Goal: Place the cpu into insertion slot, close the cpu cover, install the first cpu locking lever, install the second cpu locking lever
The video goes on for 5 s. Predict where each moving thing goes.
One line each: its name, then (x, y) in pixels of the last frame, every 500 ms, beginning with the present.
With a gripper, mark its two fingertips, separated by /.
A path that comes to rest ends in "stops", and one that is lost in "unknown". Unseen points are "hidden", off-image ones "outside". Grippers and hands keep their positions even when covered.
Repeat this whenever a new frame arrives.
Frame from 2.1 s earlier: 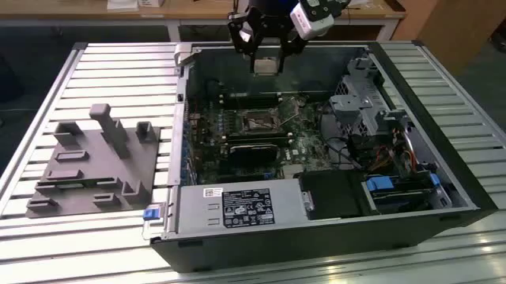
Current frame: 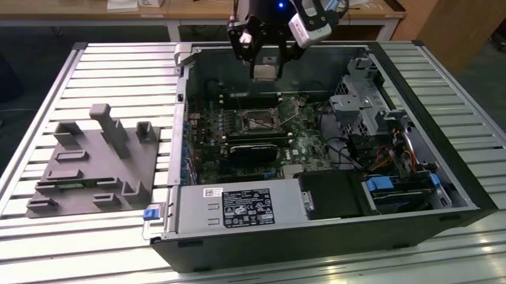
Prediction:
silver CPU chip: (265, 72) (265, 74) (264, 77) (264, 80) (264, 83) (264, 87) (263, 90) (263, 93) (263, 96) (263, 99) (263, 101)
gripper: (276, 84)/(253, 85) (275, 87)/(253, 87) (275, 89)/(253, 89) (275, 91)/(253, 91) (275, 94)/(253, 94) (274, 97)/(253, 97) (274, 100)/(252, 101) (273, 103)/(252, 104) (273, 105)/(252, 106) (272, 108)/(252, 108) (273, 110)/(253, 111)

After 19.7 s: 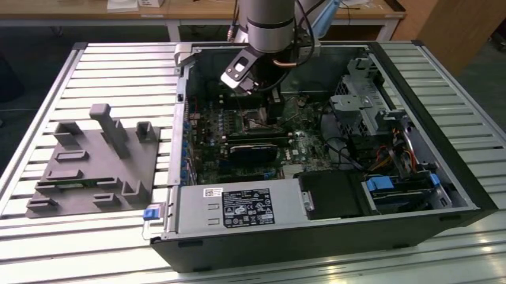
gripper: (271, 128)/(267, 114) (268, 129)/(264, 115) (266, 129)/(262, 115) (264, 128)/(261, 114) (264, 128)/(260, 115) (263, 129)/(259, 115) (262, 130)/(259, 116) stops

